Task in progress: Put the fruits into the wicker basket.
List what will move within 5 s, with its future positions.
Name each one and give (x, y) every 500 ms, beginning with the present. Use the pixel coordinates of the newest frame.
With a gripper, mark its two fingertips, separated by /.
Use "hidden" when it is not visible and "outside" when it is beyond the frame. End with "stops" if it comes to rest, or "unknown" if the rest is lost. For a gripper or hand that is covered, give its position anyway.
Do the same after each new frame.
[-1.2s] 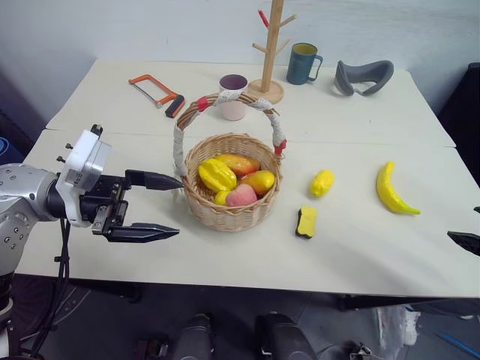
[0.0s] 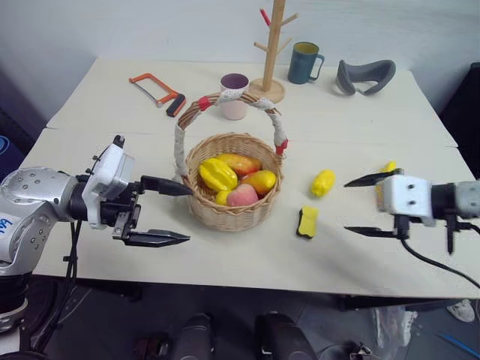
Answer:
yellow and black sponge: (307, 223) (307, 223) (311, 222) (427, 234) (445, 248) hidden hidden (443, 250) stops
yellow lemon: (323, 183) (323, 183) (323, 183) (323, 183) (323, 183) (323, 183) (322, 183) (308, 178) (247, 160) (218, 174) (199, 194)
left gripper: (193, 193)/(191, 238) (208, 186)/(206, 232) (223, 187)/(220, 236) (244, 184)/(240, 235) (248, 178)/(243, 228) (243, 174)/(240, 224) (239, 171)/(238, 220) (220, 167)/(222, 213) (193, 162)/(200, 203) (210, 162)/(215, 206) (230, 163)/(231, 211)
right gripper: (343, 186)/(343, 227) (306, 202)/(313, 233) (308, 215)/(309, 229) (427, 231)/(418, 238) (460, 214)/(434, 236) (389, 192)/(366, 203) (331, 180)/(314, 181) (310, 174)/(296, 184) (248, 154)/(233, 173) (326, 161)/(303, 175) (431, 172)/(398, 182)

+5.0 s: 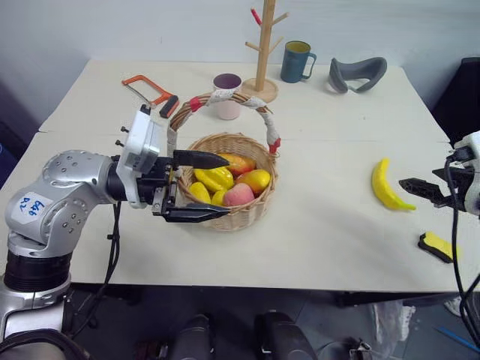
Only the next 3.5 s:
yellow banana: (387, 188) (389, 188) (352, 197) (267, 169) (216, 175) (205, 182) (237, 161) (263, 145)
wicker basket: (231, 175) (231, 175) (231, 175) (231, 175) (231, 175) (227, 173) (263, 153) (291, 138)
left gripper: (230, 163)/(231, 211) (232, 162)/(236, 210) (202, 162)/(210, 204) (193, 155)/(203, 195) (197, 152)/(207, 193) (212, 150)/(219, 195) (220, 145)/(226, 192) (224, 142)/(229, 189)
right gripper: (431, 172)/(398, 182) (395, 187)/(374, 193) (361, 202)/(348, 216) (274, 173)/(261, 187) (261, 160)/(250, 176) (274, 146)/(256, 159) (309, 127)/(296, 134) (335, 116)/(326, 120)

